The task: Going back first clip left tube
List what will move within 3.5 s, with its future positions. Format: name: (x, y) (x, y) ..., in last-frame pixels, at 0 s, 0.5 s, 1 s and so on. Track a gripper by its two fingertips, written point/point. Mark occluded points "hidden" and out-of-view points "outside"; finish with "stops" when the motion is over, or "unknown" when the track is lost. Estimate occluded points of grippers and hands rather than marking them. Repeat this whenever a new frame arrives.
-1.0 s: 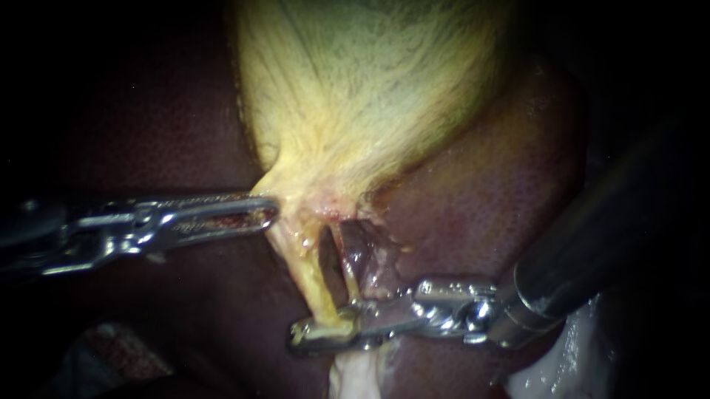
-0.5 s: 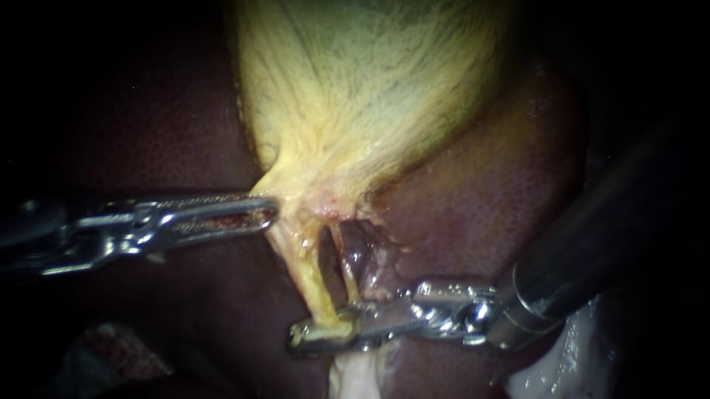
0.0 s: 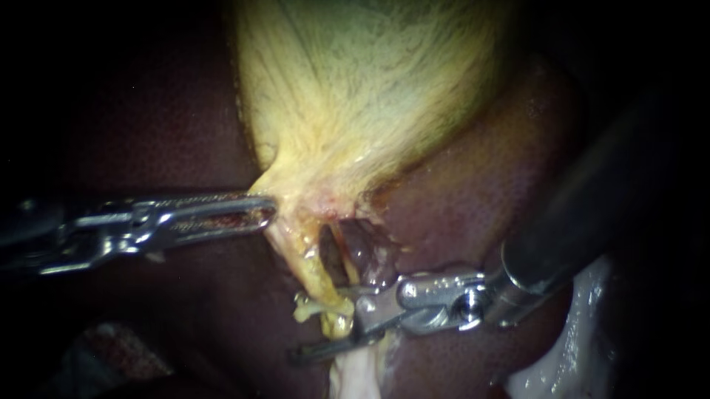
pale plastic surgical clip: (322, 307) (325, 307) (324, 307) (324, 307) (325, 307) (330, 309) (336, 313) (337, 313)
thick yellowish duct: (314, 282) (315, 281) (314, 280) (314, 279) (315, 279) (322, 279) (338, 281) (341, 282)
left gripper: (274, 202)/(275, 215) (273, 203)/(274, 216) (270, 203)/(271, 216) (270, 203)/(271, 216) (270, 201)/(272, 214) (284, 206)/(286, 219) (317, 209)/(319, 222) (322, 207)/(322, 223)
right gripper: (297, 296)/(290, 357) (308, 279)/(300, 345) (349, 263)/(344, 330) (394, 241)/(394, 315) (412, 236)/(417, 311) (416, 231)/(422, 307) (418, 225)/(423, 300) (419, 225)/(424, 300)

